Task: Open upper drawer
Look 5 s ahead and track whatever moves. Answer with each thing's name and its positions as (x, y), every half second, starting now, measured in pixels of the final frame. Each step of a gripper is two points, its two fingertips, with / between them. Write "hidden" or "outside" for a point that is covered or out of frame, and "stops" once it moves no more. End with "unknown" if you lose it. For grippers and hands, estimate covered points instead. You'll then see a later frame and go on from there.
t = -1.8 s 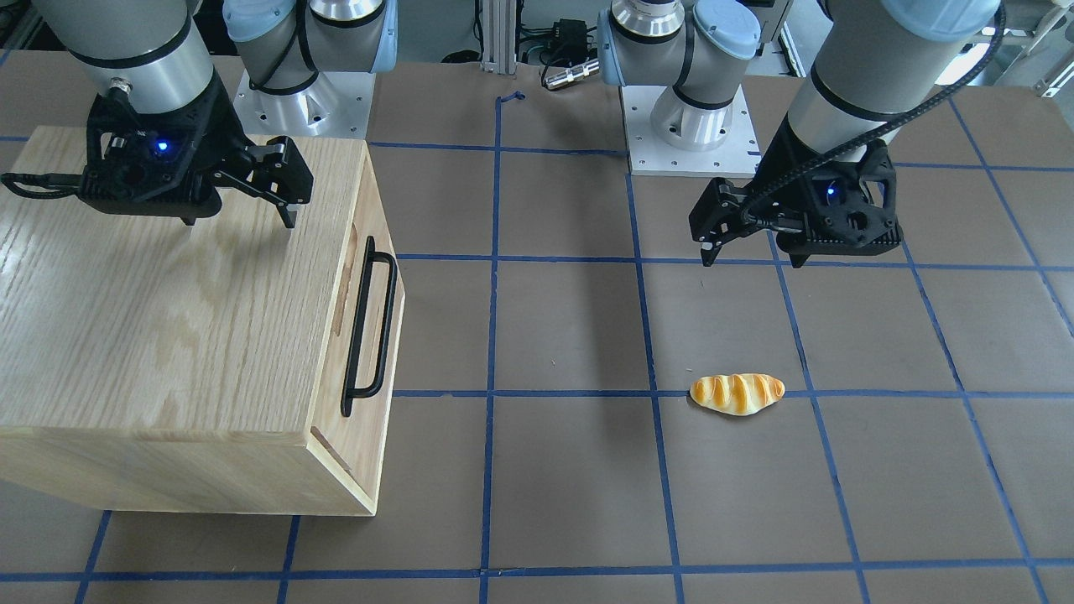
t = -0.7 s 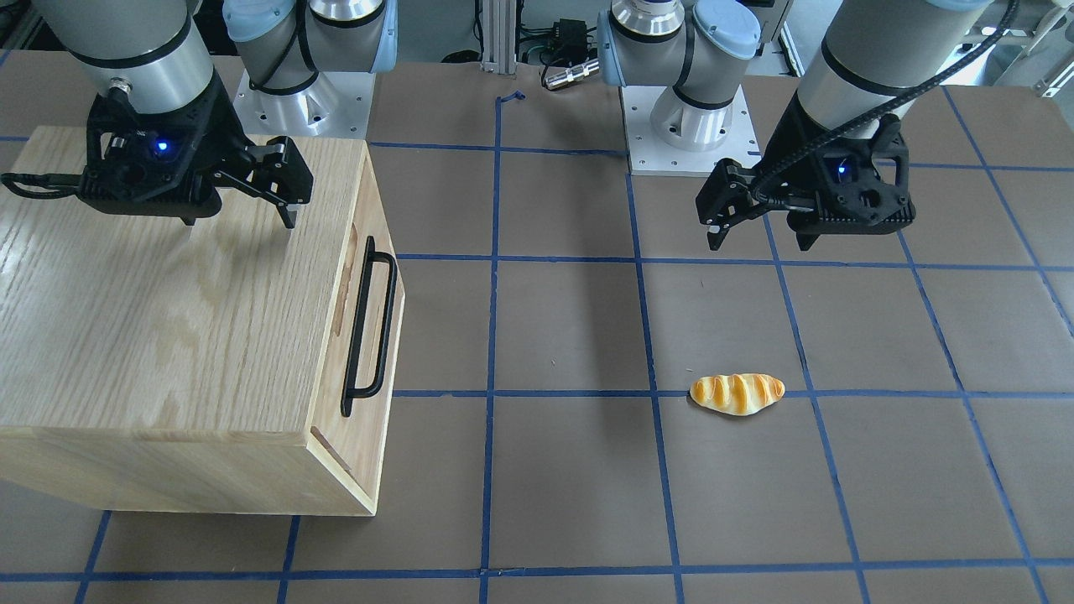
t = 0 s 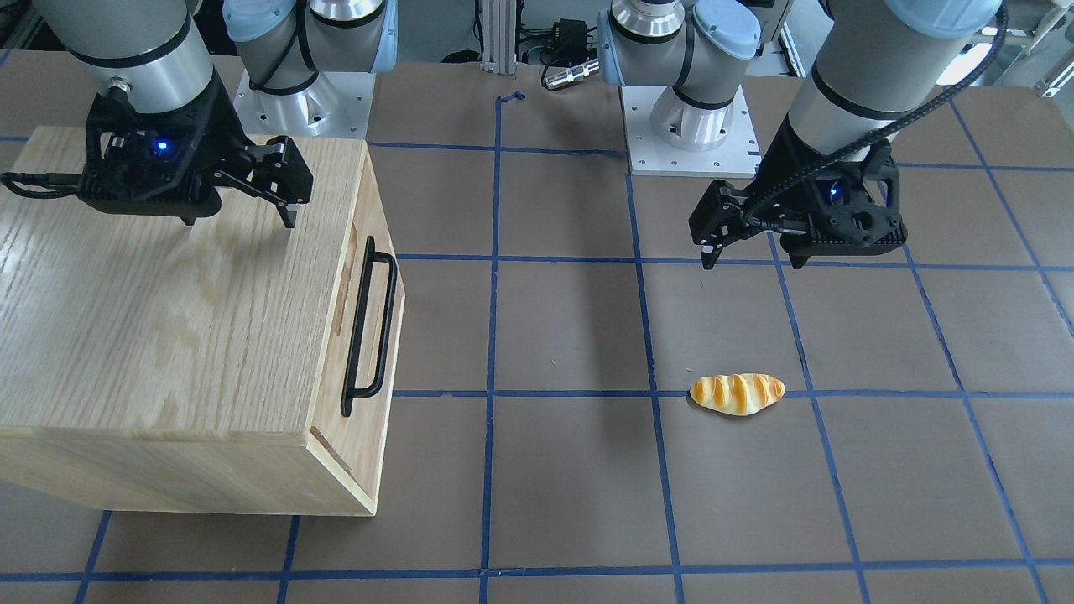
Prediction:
robot's left gripper: (787, 263)/(706, 266) (725, 268)/(644, 270) (614, 287)/(533, 282) (523, 297)/(442, 284) (478, 306)/(398, 288) (464, 317)/(386, 300) (458, 331)/(380, 313) (456, 336)/(379, 319) stops

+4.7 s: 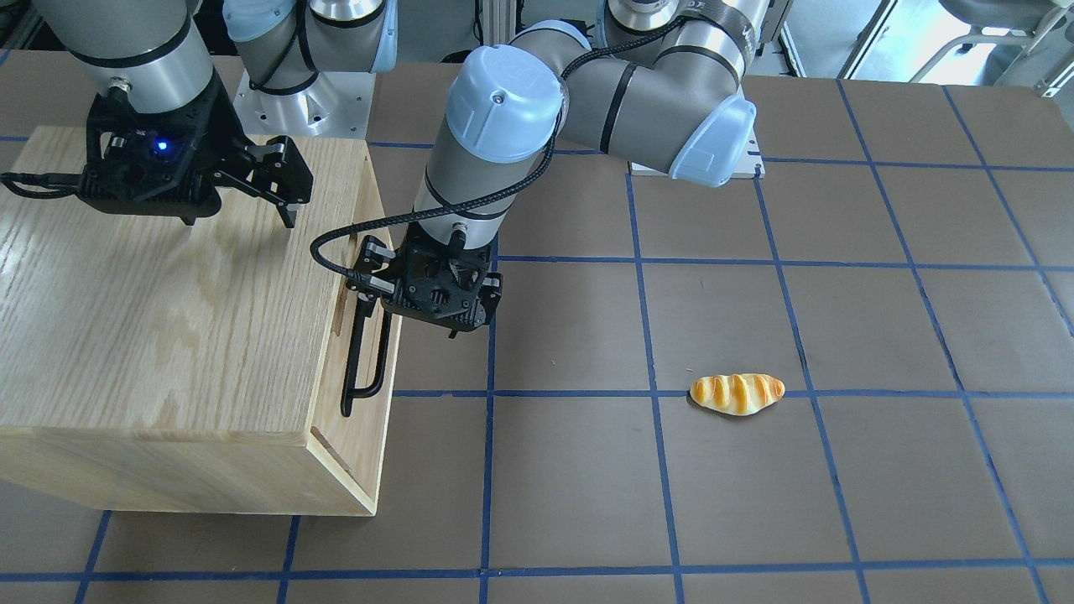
wooden upper drawer with black handle: (203, 315) (207, 315) (211, 315) (215, 315) (224, 316) (232, 317) (241, 317) (254, 317) (267, 317) stops
robot's left gripper: (446, 335)/(370, 316) (451, 340)/(376, 322) (466, 346)/(390, 331) (470, 345)/(394, 330) (477, 341)/(401, 327) (486, 346)/(410, 332) (497, 346)/(420, 334) (511, 348)/(435, 336) (523, 348)/(446, 337) stops

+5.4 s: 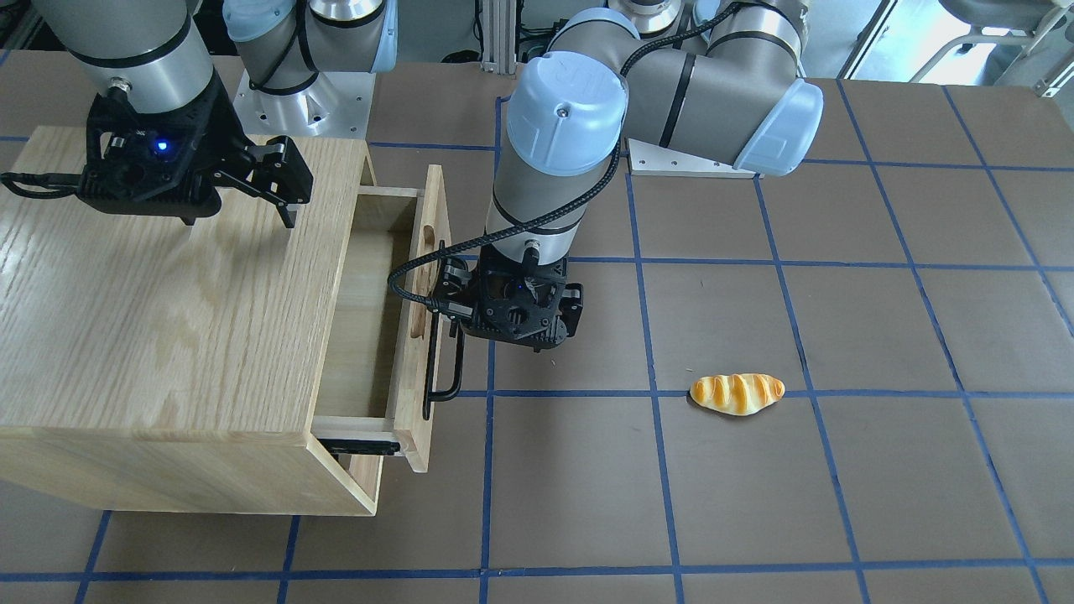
wooden upper drawer with black handle: (277, 317) (293, 318) (308, 319) (320, 320) (332, 320) (341, 320) stops
robot's left gripper: (539, 351)/(462, 338) (560, 360)/(483, 347) (563, 360)/(486, 347) (579, 364)/(502, 351) (591, 367)/(514, 354) (602, 365)/(524, 352) (617, 343)/(537, 331) (678, 327)/(592, 321) (789, 307)/(702, 312) (818, 265)/(734, 268) (801, 245)/(719, 245)

